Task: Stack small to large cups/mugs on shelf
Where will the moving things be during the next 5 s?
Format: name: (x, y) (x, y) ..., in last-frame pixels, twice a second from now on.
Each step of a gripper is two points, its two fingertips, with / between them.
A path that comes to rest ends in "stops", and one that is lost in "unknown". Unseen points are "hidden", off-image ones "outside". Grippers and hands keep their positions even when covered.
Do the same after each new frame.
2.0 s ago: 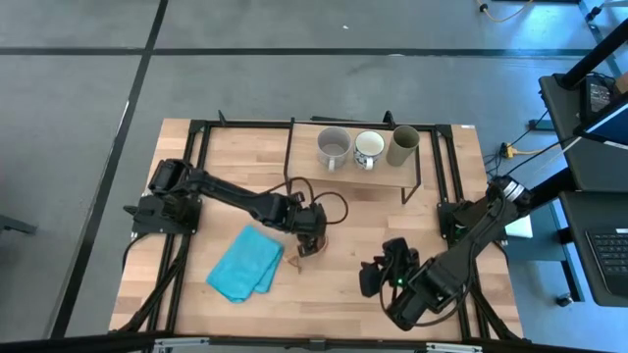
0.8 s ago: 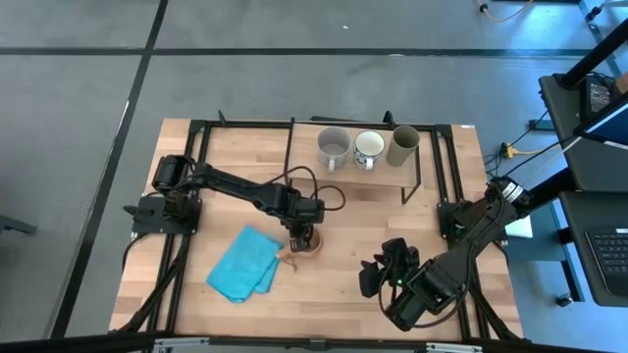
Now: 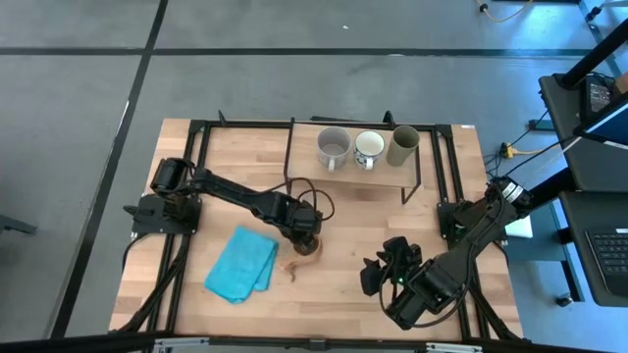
wooden cup with handle: (305, 250) (306, 248) (297, 247) (291, 248) stops
robot's left gripper: (300, 235)/(300, 235) (297, 232)/(298, 233) (287, 234)/(291, 236) (284, 244)/(288, 246) (275, 235)/(280, 238) (265, 234)/(270, 237) (272, 245)/(277, 247) (262, 241)/(267, 244) (270, 237)/(270, 243) (265, 232)/(268, 237) (257, 234)/(263, 236)

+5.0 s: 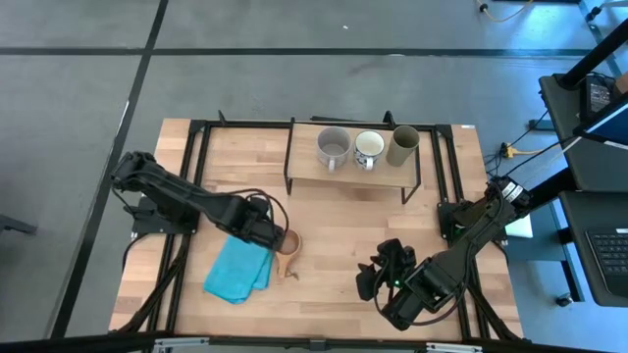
wooden cup with handle: (286, 248) (286, 248) (287, 249) (288, 249) (289, 250) (289, 250) (290, 252) (295, 246) (297, 208) (299, 173) (297, 150)
robot's left gripper: (257, 234)/(263, 236) (267, 232)/(272, 233) (269, 240)/(274, 241) (273, 241)/(278, 242) (274, 243)/(279, 244) (274, 243)/(279, 244) (276, 241)/(277, 241) (286, 241)/(287, 241) (291, 203)/(292, 203) (281, 162)/(282, 162) (279, 142)/(280, 142)

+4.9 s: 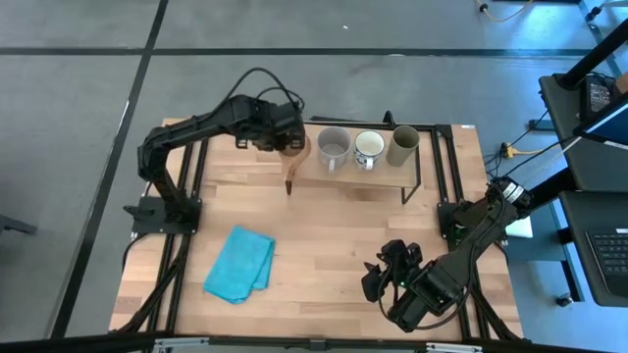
wooden cup with handle: (295, 153) (302, 140) (302, 136) (304, 137) (305, 140) (305, 142) stops
robot's left gripper: (278, 145)/(280, 145) (285, 133)/(286, 133) (286, 128)/(287, 128) (289, 129)/(290, 129) (291, 134)/(292, 134) stops

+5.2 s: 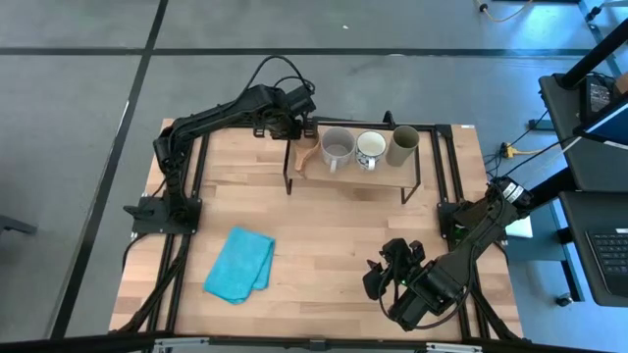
robot's left gripper: (291, 136)/(295, 136) (291, 136)/(297, 136) (292, 128)/(297, 128) (281, 141)/(284, 143) (286, 161)/(286, 161) (289, 165)/(289, 165) (297, 162)/(297, 162) (290, 159)/(290, 159) (274, 173)/(274, 173) (285, 283)/(284, 285) (288, 321)/(286, 324)
robot's right gripper: (368, 261)/(380, 253) (368, 261)/(380, 253) (369, 262)/(381, 254) (369, 262)/(381, 254) (368, 263)/(380, 256) (368, 264)/(380, 256) (368, 263)/(380, 256) (369, 264)/(381, 256) (369, 246)/(381, 237) (331, 277)/(335, 255) (325, 328)/(316, 301)

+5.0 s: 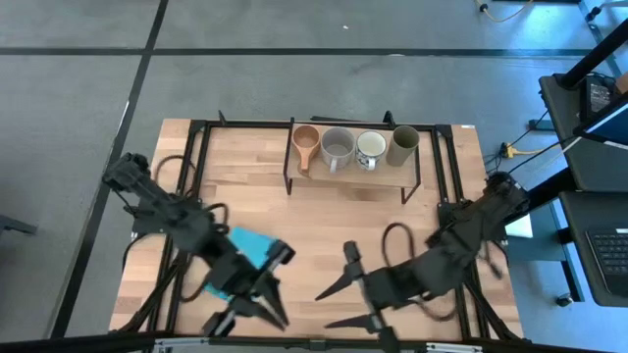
robot's left gripper: (285, 324)/(283, 327) (262, 203)/(261, 205) (217, 171)/(216, 173) (164, 188)/(162, 190) (214, 199)/(212, 201) (243, 185)/(243, 186) (248, 194)/(248, 195) (250, 185)/(250, 187) stops
robot's right gripper: (328, 328)/(319, 301) (367, 267)/(360, 247) (410, 229)/(401, 214) (424, 221)/(412, 208) (427, 223)/(418, 207) (427, 223)/(420, 206) (411, 226)/(406, 211) (406, 232)/(401, 217) stops

